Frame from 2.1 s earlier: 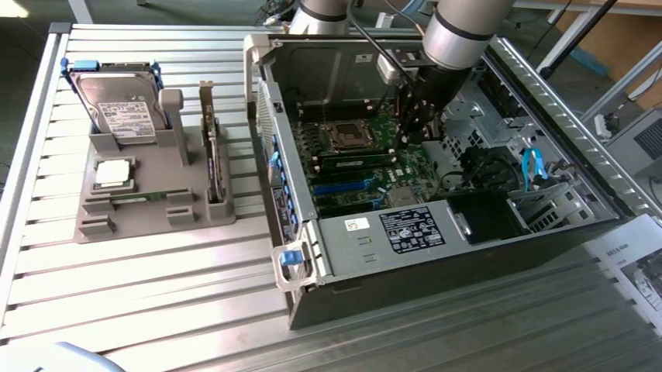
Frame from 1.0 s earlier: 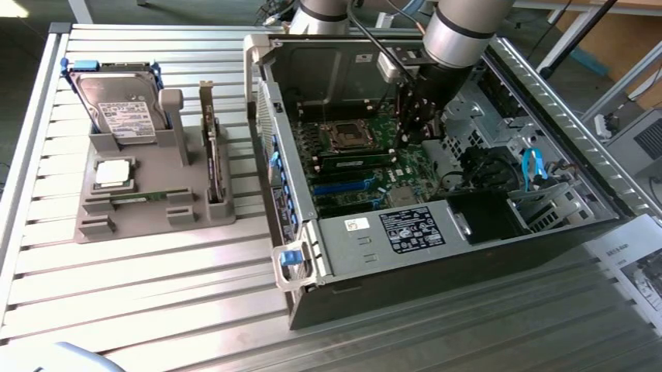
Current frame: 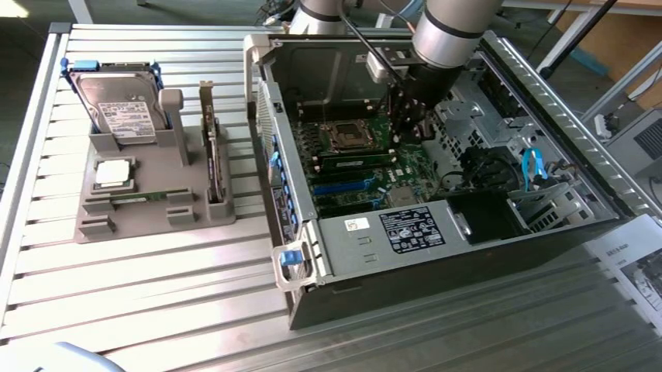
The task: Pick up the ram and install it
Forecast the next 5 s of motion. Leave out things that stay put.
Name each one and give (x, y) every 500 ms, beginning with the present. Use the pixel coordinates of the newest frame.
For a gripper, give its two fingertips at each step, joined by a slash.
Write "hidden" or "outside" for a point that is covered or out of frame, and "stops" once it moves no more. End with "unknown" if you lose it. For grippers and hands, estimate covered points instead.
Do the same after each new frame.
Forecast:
gripper: (391, 147)/(391, 147) (380, 148)/(380, 148) (370, 149)/(370, 149) (363, 149)/(363, 150) (357, 150)/(357, 150) (352, 151)/(352, 151) (351, 151)/(351, 151) (350, 152)/(350, 152) stops

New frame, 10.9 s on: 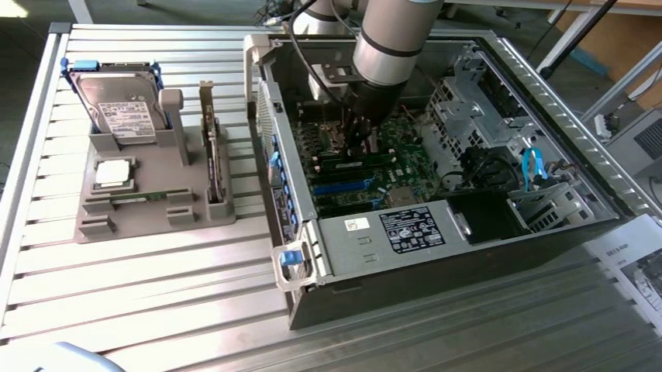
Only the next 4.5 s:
gripper: (347, 161)/(347, 161) (348, 158)/(348, 158) (349, 155)/(349, 155) (350, 154)/(350, 154) (347, 154)/(347, 154) (342, 155)/(342, 155) (337, 155)/(337, 155) (333, 156)/(334, 156) stops

